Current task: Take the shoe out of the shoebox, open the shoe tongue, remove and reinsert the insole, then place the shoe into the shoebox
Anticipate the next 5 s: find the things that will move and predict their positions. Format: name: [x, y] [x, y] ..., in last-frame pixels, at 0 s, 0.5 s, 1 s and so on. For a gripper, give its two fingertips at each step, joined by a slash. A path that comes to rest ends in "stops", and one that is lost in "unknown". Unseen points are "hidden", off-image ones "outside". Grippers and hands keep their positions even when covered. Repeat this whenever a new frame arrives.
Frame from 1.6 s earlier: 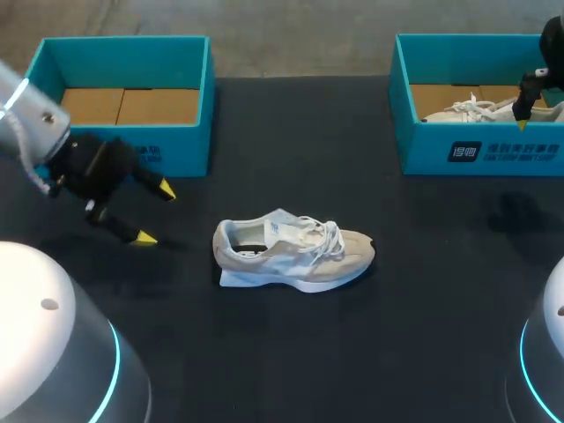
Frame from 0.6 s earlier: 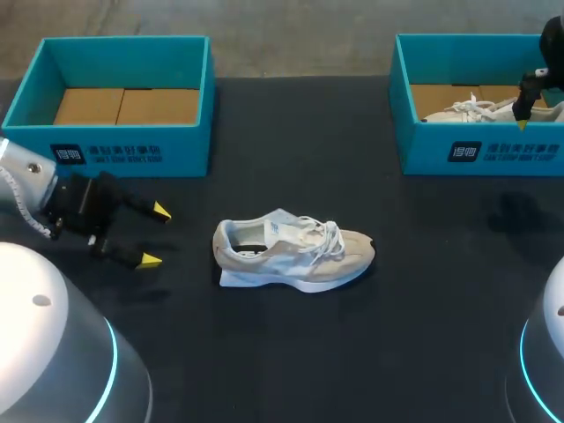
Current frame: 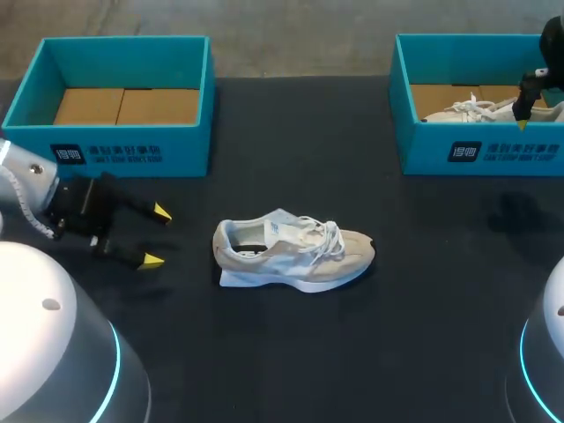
robot's left gripper: [168, 223]/[162, 261] [195, 229]/[192, 265] [213, 233]/[210, 268] [230, 236]/[226, 270] [239, 239]/[234, 272] [240, 242]/[235, 275] [245, 242]/[239, 276] stops
robot's right gripper: [522, 127]/outside [522, 127]/outside [522, 127]/outside [522, 127]/outside [522, 127]/outside [522, 127]/outside [522, 127]/outside [522, 127]/outside [522, 127]/outside [521, 128]/outside [465, 134]/[516, 131]

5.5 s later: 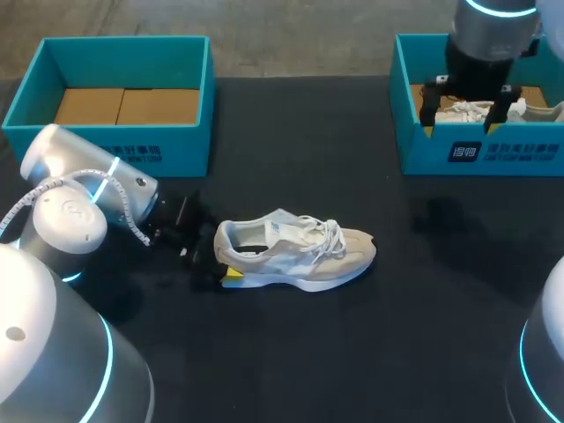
robot's right gripper: [432, 133]/[482, 131] [433, 135]/[484, 133] [387, 133]/[439, 133] [331, 159]/[382, 160] [283, 176]/[333, 178] [269, 187]/[317, 187] [268, 191]/[317, 190] [261, 213]/[309, 209] [251, 233]/[298, 226] [260, 243]/[304, 235] [263, 250]/[306, 241]

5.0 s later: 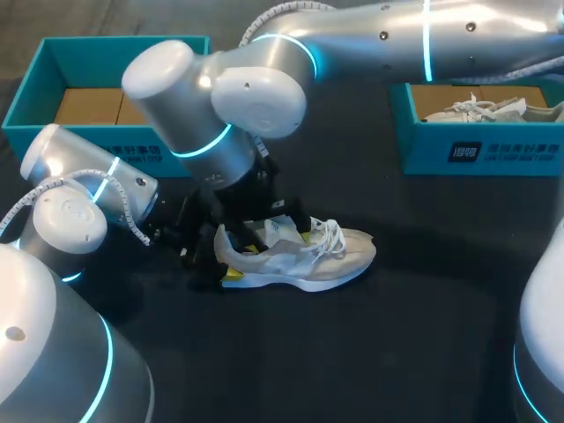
robot's right gripper: [263, 250]/[306, 241] [270, 253]/[312, 242] [283, 243]/[309, 236] [298, 235]/[299, 235] [320, 232]/[321, 232] [337, 231]/[338, 231] [355, 238]/[358, 238] [356, 245]/[375, 247] [342, 240]/[388, 246] [335, 230]/[383, 234] [314, 208]/[365, 208]

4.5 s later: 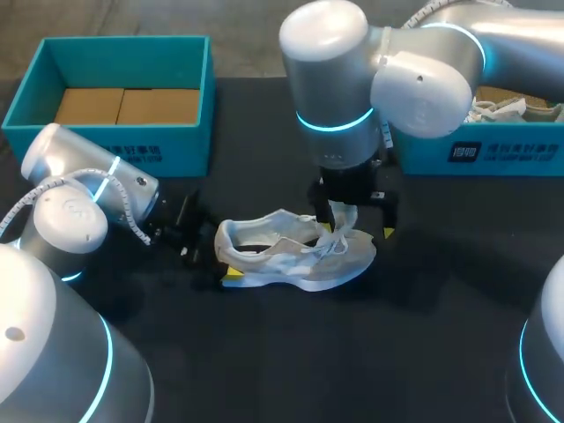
robot's right gripper: [335, 230]/[383, 234] [314, 208]/[365, 208] [269, 204]/[319, 187] [266, 206]/[317, 188] [250, 223]/[288, 186] [277, 231]/[299, 183] [283, 229]/[305, 181] [274, 226]/[286, 189] [272, 213]/[272, 211] [266, 220]/[266, 220] [273, 228]/[273, 228]

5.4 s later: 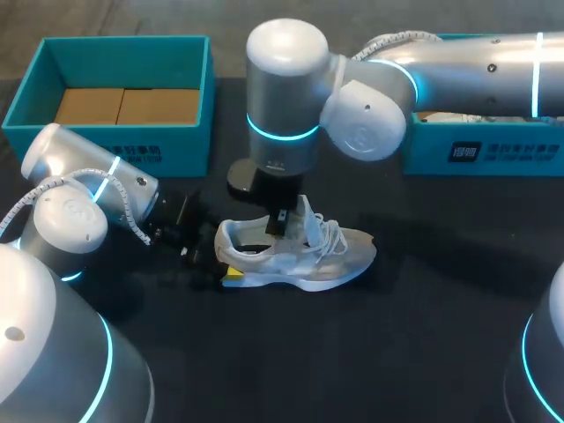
robot's right gripper: [279, 237]/[279, 237] [282, 242]/[282, 242] [277, 242]/[280, 233] [275, 250]/[279, 235] [275, 257]/[279, 244] [280, 247]/[280, 247] [279, 250]/[279, 250] [275, 241]/[275, 241] [277, 251]/[278, 247] [273, 256]/[277, 242] [274, 258]/[277, 248]

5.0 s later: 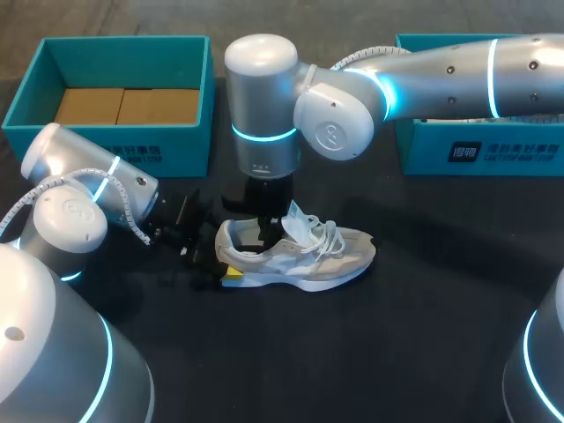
black insole with white logo: [296, 259] [296, 259] [296, 257] [296, 255] [297, 252] [297, 247] [288, 239] [279, 234] stops
robot's right gripper: [274, 258]/[277, 248] [276, 257]/[277, 257] [278, 257]/[278, 257] [280, 247]/[280, 247] [290, 243]/[290, 243] [296, 232]/[296, 232] [284, 218]/[284, 217] [272, 213]/[272, 211] [265, 217]/[270, 202] [273, 212]/[275, 198] [262, 211]/[263, 198]

